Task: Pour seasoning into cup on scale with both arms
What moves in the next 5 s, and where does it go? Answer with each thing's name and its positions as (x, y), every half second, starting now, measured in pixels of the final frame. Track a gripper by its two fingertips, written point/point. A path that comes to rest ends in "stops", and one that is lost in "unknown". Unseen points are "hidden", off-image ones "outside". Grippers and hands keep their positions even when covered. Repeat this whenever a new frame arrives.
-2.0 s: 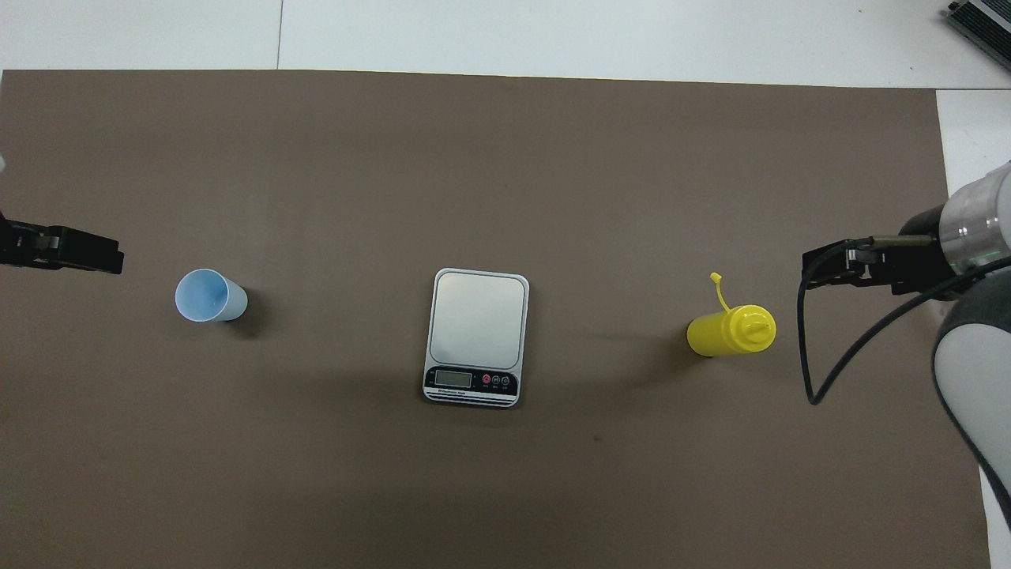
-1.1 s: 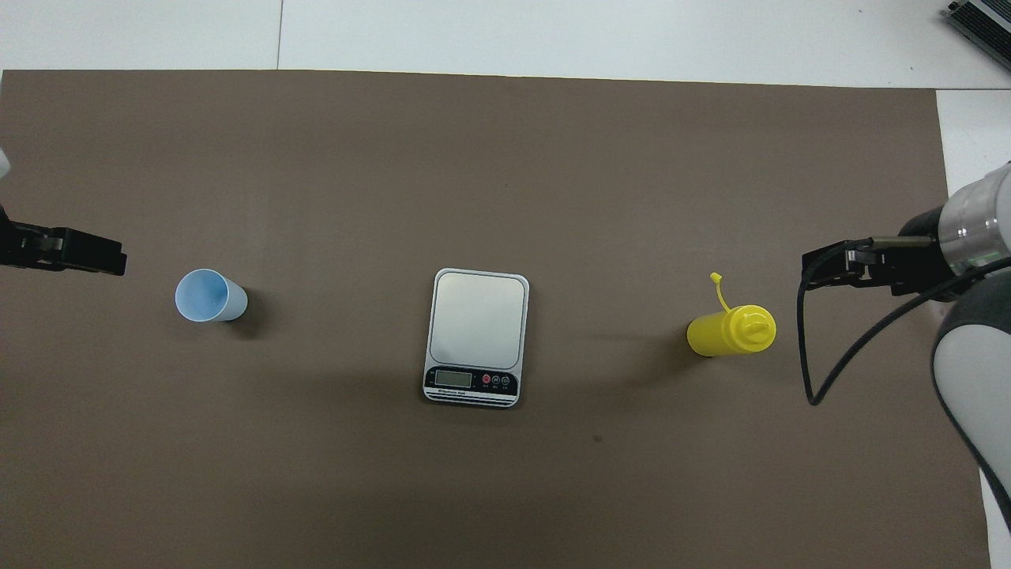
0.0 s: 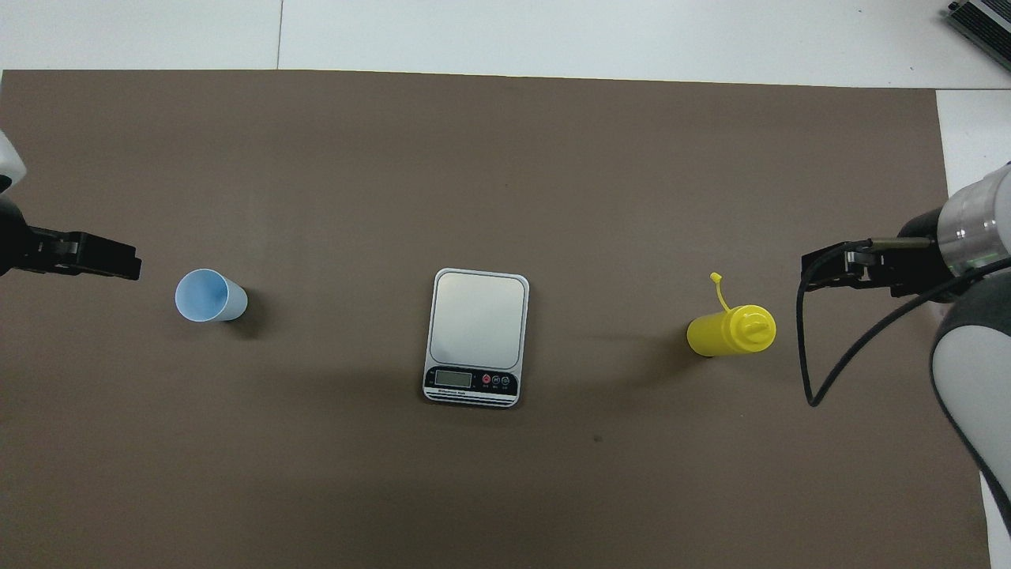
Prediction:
light blue cup: (210, 297) (210, 297) (210, 297) (210, 297) (209, 287) (207, 251) (336, 265) (455, 307) (478, 313) stops
robot's left gripper: (166, 264)/(90, 263) (173, 272)/(108, 278) (195, 286)/(135, 296) (200, 296)/(165, 302) (190, 296)/(187, 296) (174, 253)/(171, 253) (305, 257)/(302, 258) (442, 307)/(439, 307) (455, 310)/(452, 310) (454, 307)/(451, 307) (468, 302)/(434, 303)

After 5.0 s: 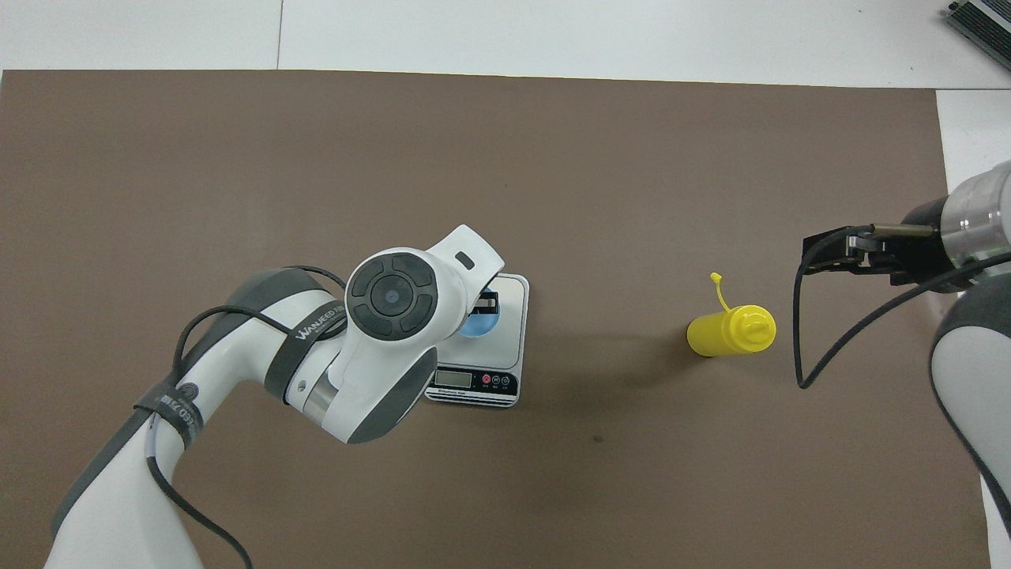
yellow squeeze bottle: (731, 332) (731, 332) (731, 332) (731, 332) (731, 332) (731, 332) (701, 316) (630, 277) (596, 267) (591, 251) (595, 219)
robot's left gripper: (469, 300)/(430, 301) (399, 260)/(327, 263) (234, 258)/(151, 250) (137, 246)/(43, 237) (137, 252)/(49, 247) (103, 254)/(13, 253) stops
robot's right gripper: (892, 275)/(809, 264) (888, 302)/(819, 253) (873, 328)/(825, 267) (833, 352)/(798, 293) (777, 352)/(755, 295) (742, 363)/(726, 307) (701, 343)/(692, 305) (636, 304)/(633, 268) (595, 275)/(589, 242) (604, 259)/(587, 231) (588, 222)/(568, 193)

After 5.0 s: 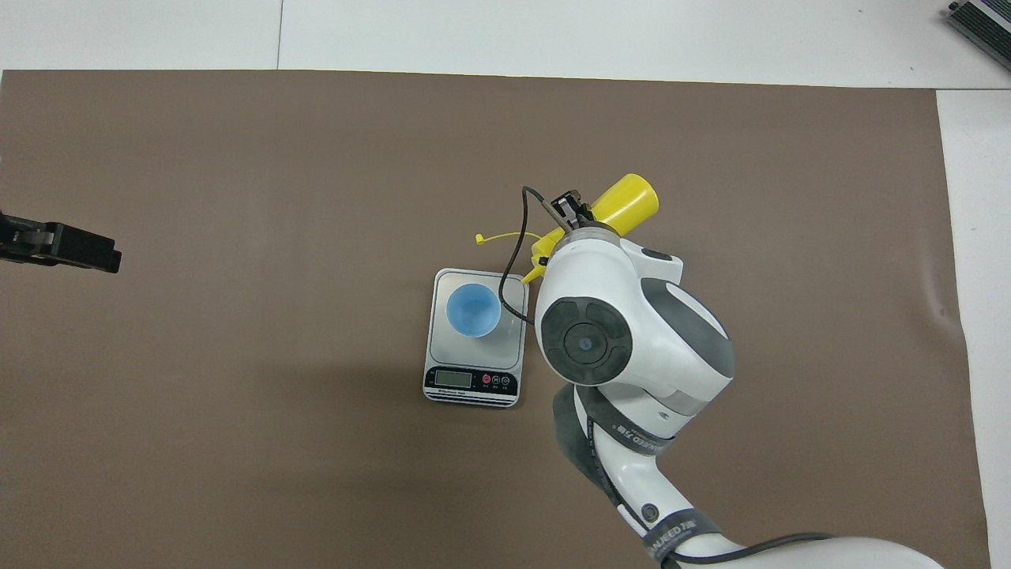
yellow squeeze bottle: (600, 221) (545, 194) (536, 190) (521, 200) (512, 217) (512, 217) (521, 210) (545, 231) (546, 248) (577, 267) (644, 294)
robot's right gripper: (590, 224)/(571, 195) (553, 201)/(526, 178) (548, 190)/(518, 170) (534, 199)/(501, 182) (521, 219)/(488, 205) (522, 218)/(489, 204) (542, 213)/(512, 192) (550, 245)/(534, 212) (549, 261)/(542, 224) (585, 287)/(581, 251) (656, 319)/(644, 284)

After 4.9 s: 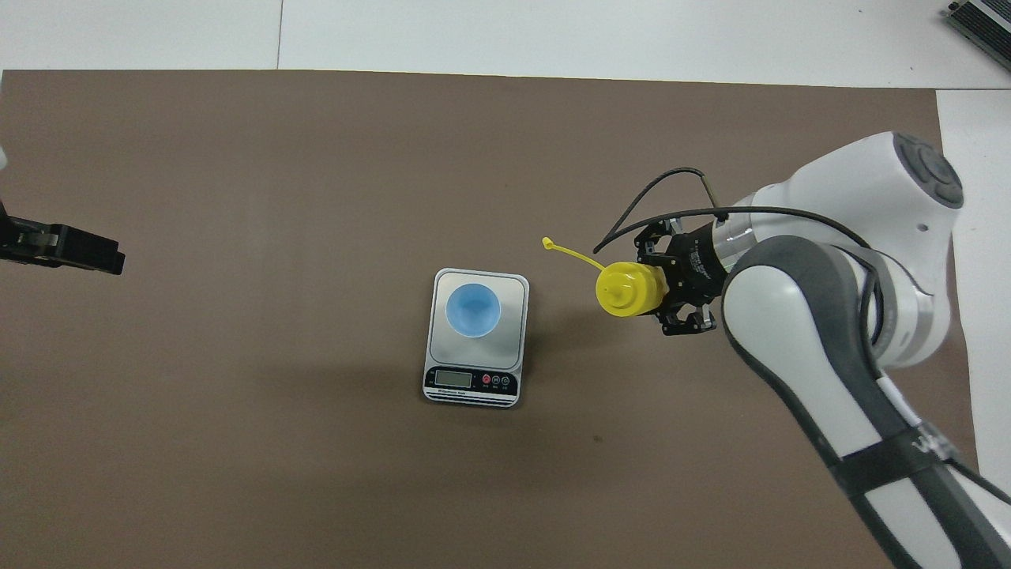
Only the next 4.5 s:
yellow squeeze bottle: (632, 289) (684, 311) (717, 344) (725, 351) stops
robot's right gripper: (639, 311)/(628, 276) (697, 341)/(685, 307) (699, 366)/(691, 335) (720, 382)/(707, 323) (770, 385)/(748, 326) (839, 372)/(795, 322) (827, 354)/(761, 327) (833, 307)/(756, 296) (867, 260)/(782, 254) (889, 263)/(803, 264)

